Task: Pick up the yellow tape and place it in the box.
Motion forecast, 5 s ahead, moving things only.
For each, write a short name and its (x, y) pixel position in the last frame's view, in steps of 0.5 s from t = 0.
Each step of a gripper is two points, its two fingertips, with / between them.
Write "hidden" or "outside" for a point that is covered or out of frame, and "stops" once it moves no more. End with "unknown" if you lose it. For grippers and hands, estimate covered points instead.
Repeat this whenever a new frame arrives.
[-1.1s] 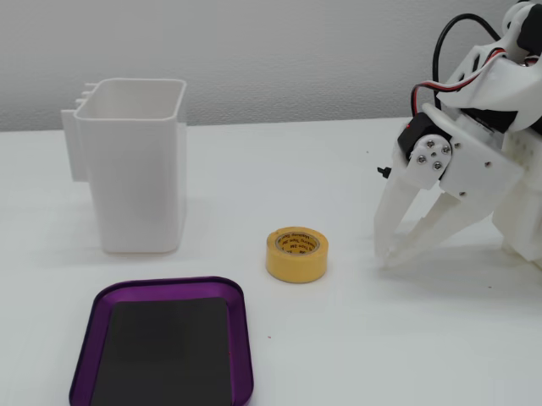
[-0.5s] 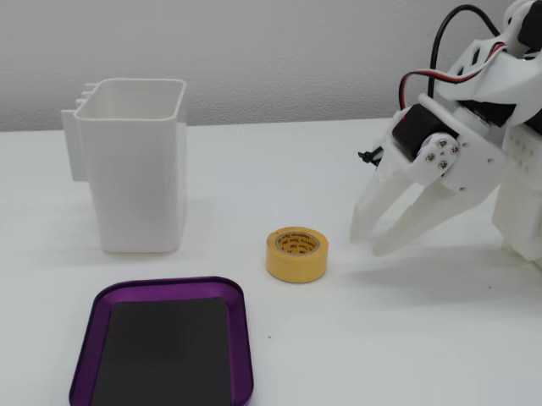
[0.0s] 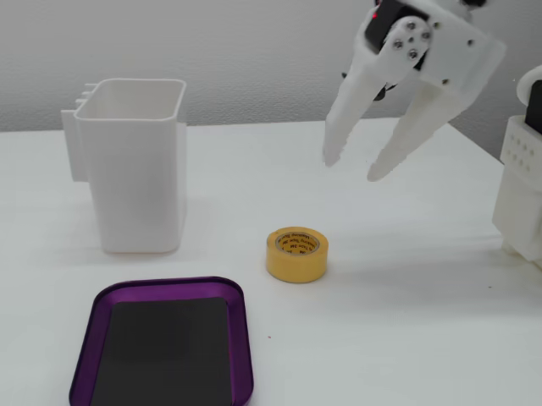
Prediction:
yellow tape roll: (297, 255) (297, 255) (301, 258) (305, 261) (292, 194) (216, 233) (170, 321) (160, 343) stops
white robot gripper: (329, 165)/(370, 179) (284, 210)/(346, 211) (299, 237)/(353, 241) (314, 265)/(359, 271) (307, 200)/(325, 215) (236, 239)/(254, 253) (201, 312)/(232, 317) (237, 163)/(283, 189) (306, 107)/(346, 142) (345, 196)/(378, 220) (356, 237)/(384, 256)

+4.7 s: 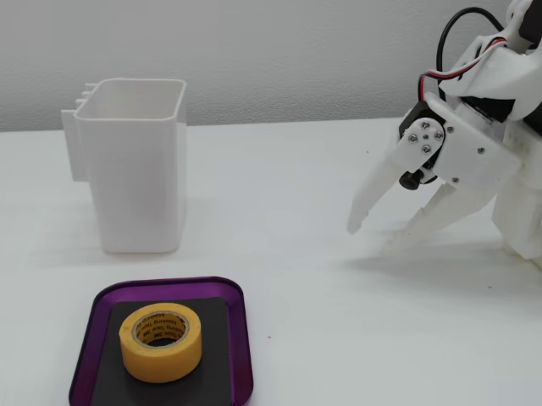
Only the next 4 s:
white robot gripper: (351, 233)/(384, 253) (360, 240)/(384, 258) (369, 248)/(384, 262) (378, 256)/(384, 267) stops

